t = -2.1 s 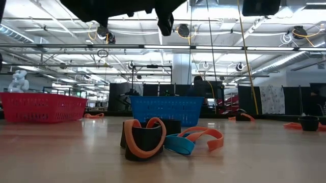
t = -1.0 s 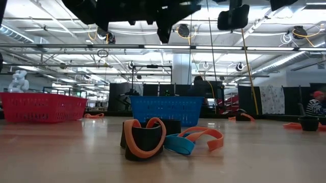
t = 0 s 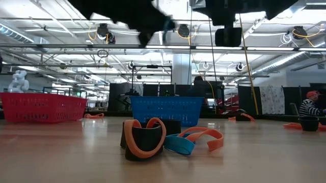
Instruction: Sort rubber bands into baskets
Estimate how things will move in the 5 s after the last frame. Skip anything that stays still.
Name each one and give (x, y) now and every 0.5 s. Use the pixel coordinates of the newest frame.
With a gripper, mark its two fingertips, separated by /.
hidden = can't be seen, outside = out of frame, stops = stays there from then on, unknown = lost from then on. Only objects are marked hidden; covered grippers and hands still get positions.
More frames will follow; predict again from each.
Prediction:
wide blue rubber band: (179, 144) (179, 144) (179, 144) (179, 144) (179, 144) (179, 144) (179, 144) (177, 140) (173, 135) (169, 129) (169, 129)
blue rubber band: (167, 29) (95, 60) (52, 79) hidden hidden hidden hidden hidden hidden hidden hidden
twisted orange rubber band: (201, 138) (201, 138) (201, 138) (201, 138) (201, 138) (201, 138) (201, 138) (199, 138) (195, 136) (191, 135) (186, 137)
orange rubber band: (145, 138) (145, 138) (145, 138) (145, 138) (145, 138) (145, 138) (145, 138) (142, 138) (138, 137) (133, 137) (130, 135)
wide black rubber band: (142, 142) (142, 142) (142, 142) (142, 142) (142, 142) (142, 142) (142, 142) (140, 142) (138, 142) (135, 142) (128, 139)
robot's left gripper: (175, 25)/(175, 25) (86, 70)/(86, 70) (52, 91)/(52, 91) (52, 96)/(50, 97) (52, 84)/(49, 84) (79, 60)/(76, 52) (152, 28)/(148, 13) (173, 79)/(167, 69) (194, 132)/(192, 131) (170, 141)/(163, 140) (165, 126)/(156, 126)
robot's right gripper: outside/(194, 9) (206, 5)/(208, 24) (240, 43)/(247, 60) (249, 51)/(255, 67) (286, 71)/(292, 83) (323, 66)/outside outside outside outside outside outside

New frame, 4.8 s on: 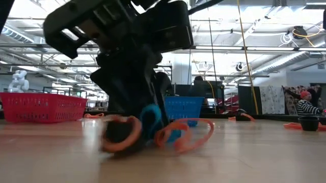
wide blue rubber band: (160, 125) (181, 135) (179, 135) (173, 84) (167, 61) (162, 76) (163, 84) hidden hidden hidden hidden
twisted orange rubber band: (184, 135) (190, 141) (191, 140) (186, 139) (183, 138) stops
orange rubber band: (121, 134) (145, 138) stops
wide black rubber band: (124, 138) (135, 141) stops
robot's left gripper: (163, 138)/(155, 137) (169, 125)/(161, 125) (172, 138)/(167, 140) (169, 100)/(169, 100) (174, 51)/(174, 51) (170, 73)/(170, 73) (166, 86)/(166, 86) (170, 85)/(171, 84) (171, 84)/(172, 83) (177, 78)/(179, 77) (185, 99)/(188, 97)
robot's right gripper: outside outside outside outside outside (306, 76)/(307, 87) (234, 69)/(235, 77) (205, 64)/(209, 71) (227, 75)/(231, 84) outside outside

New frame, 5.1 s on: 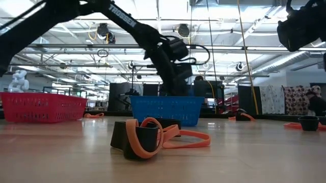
thin blue rubber band: hidden hidden hidden hidden hidden hidden hidden hidden hidden (182, 91) (176, 82)
blue rubber band: hidden hidden hidden hidden hidden hidden hidden hidden hidden (190, 90) (185, 81)
robot's left gripper: (184, 104)/(187, 103) (177, 104)/(180, 104) (145, 84)/(147, 83) (118, 76)/(121, 74) (117, 66)/(121, 64) (117, 67)/(121, 65) (113, 71)/(118, 70) (132, 71)/(136, 68) (153, 65)/(155, 60) (164, 77)/(166, 72) (163, 77)/(165, 76)
robot's right gripper: outside outside (236, 85)/(239, 92) (182, 98)/(183, 101) (191, 115)/(190, 116) (180, 113)/(179, 112) (187, 119)/(186, 119) (184, 119)/(184, 119) (188, 98)/(188, 98) (186, 84)/(186, 84) (181, 69)/(181, 69)

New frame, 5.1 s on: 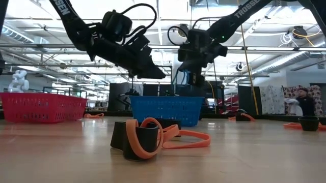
thin blue rubber band: (174, 80) (172, 79) (170, 77) (169, 77) (169, 77) (158, 63) (119, 49) (67, 62) (49, 80) hidden hidden
blue rubber band: (184, 79) (180, 77) (177, 75) (176, 75) (176, 76) (178, 85) hidden hidden hidden hidden hidden
robot's left gripper: (163, 77)/(165, 76) (165, 81)/(171, 79) (165, 82)/(171, 80) (165, 82)/(169, 80) (168, 79)/(168, 79) (159, 68)/(159, 68) (124, 43)/(124, 43) (58, 56)/(58, 56) (44, 73)/(44, 73) (40, 84)/(41, 84) (35, 84)/(35, 85)
robot's right gripper: (180, 69)/(180, 69) (175, 67)/(175, 67) (172, 65)/(172, 65) (171, 64)/(171, 64) (171, 64)/(171, 64) (174, 78)/(175, 79) (175, 79)/(178, 85) (179, 76)/(183, 85) (230, 55)/(232, 64) (293, 57)/(294, 63) outside

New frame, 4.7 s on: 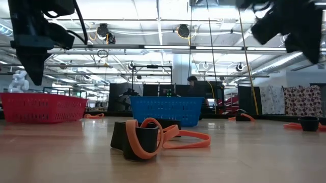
robot's left gripper: (37, 84)/(38, 85) (40, 83)/(41, 85) (43, 82)/(44, 84) (46, 82)/(47, 84) (42, 75)/(43, 77) (56, 73)/(57, 72) (61, 72)/(63, 70) (69, 70)/(72, 67) (73, 69)/(77, 66) (78, 67)/(82, 64) (78, 67)/(82, 64)
robot's right gripper: (319, 56)/(318, 62) outside outside outside outside outside outside outside outside outside outside

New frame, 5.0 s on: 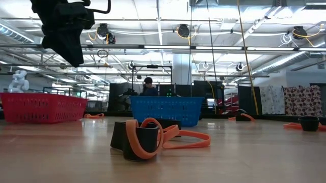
robot's left gripper: (78, 67)/(82, 64) (78, 67)/(82, 64) (110, 44)/(111, 35) outside outside outside outside outside outside (202, 5)/(202, 5) (98, 49)/(98, 49)
robot's right gripper: outside outside outside (316, 10)/(316, 10) outside outside outside outside outside outside/(211, 8) (219, 8)/(215, 33)

